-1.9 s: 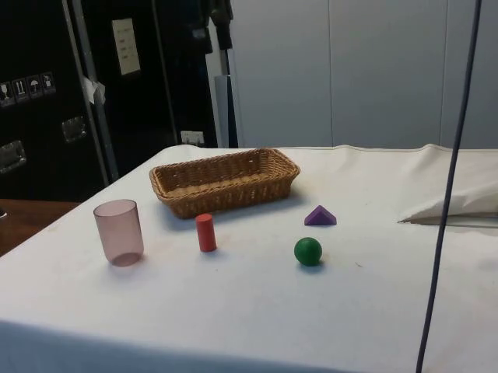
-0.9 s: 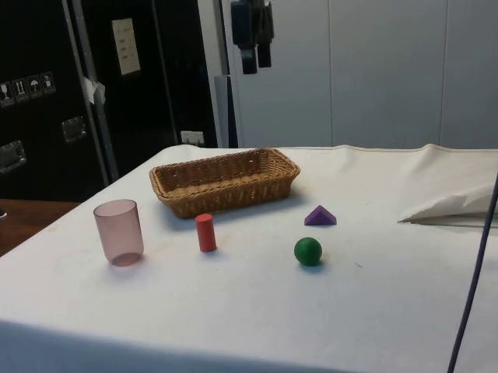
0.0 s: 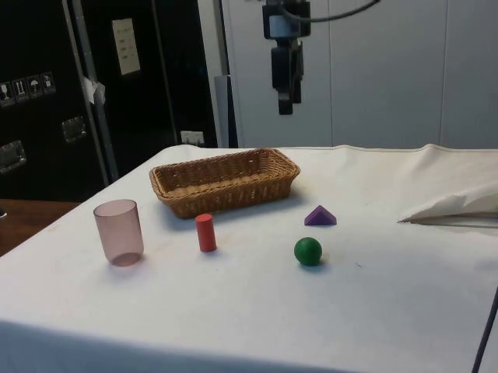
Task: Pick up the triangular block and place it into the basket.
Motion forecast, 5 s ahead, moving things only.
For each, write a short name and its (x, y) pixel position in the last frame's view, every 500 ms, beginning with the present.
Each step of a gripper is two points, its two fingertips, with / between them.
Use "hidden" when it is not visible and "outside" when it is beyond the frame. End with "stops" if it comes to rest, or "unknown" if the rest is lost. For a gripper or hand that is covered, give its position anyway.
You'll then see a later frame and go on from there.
black robot gripper: (286, 112)/(295, 101) (297, 132)/(304, 117) (303, 153)/(308, 136) (311, 182)/(315, 161) (317, 197)/(320, 176) (317, 207)/(321, 185) (318, 215)/(321, 191) (317, 219)/(321, 195) (317, 219)/(320, 201) (317, 218)/(319, 207) (315, 216)/(317, 208)

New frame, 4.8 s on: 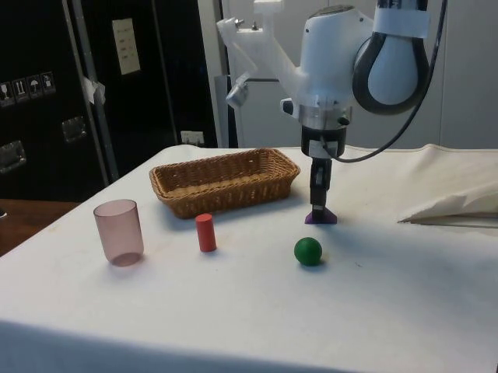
purple triangular block: (321, 215) (315, 213) (302, 187) (281, 173) (260, 158) (240, 148) (227, 158) (224, 174) (226, 181) stops
black robot gripper: (317, 217)/(319, 209) (312, 214)/(314, 206) (298, 189)/(300, 182) (277, 174)/(280, 168) (255, 159)/(260, 154) (235, 149)/(240, 145) (221, 159)/(227, 155) (218, 177)/(225, 171) (219, 184)/(226, 178) (215, 186)/(229, 169) (208, 173)/(223, 155)

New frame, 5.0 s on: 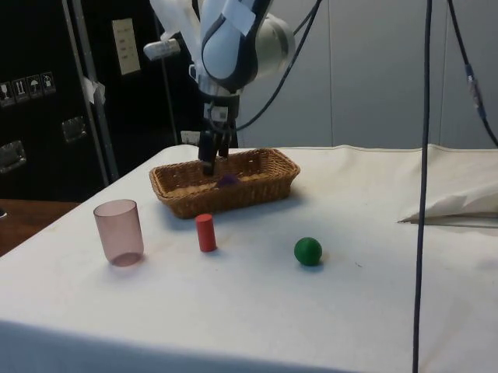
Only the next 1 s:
black robot gripper: (208, 173)/(223, 155) (202, 160)/(218, 144) (196, 147)/(213, 134)

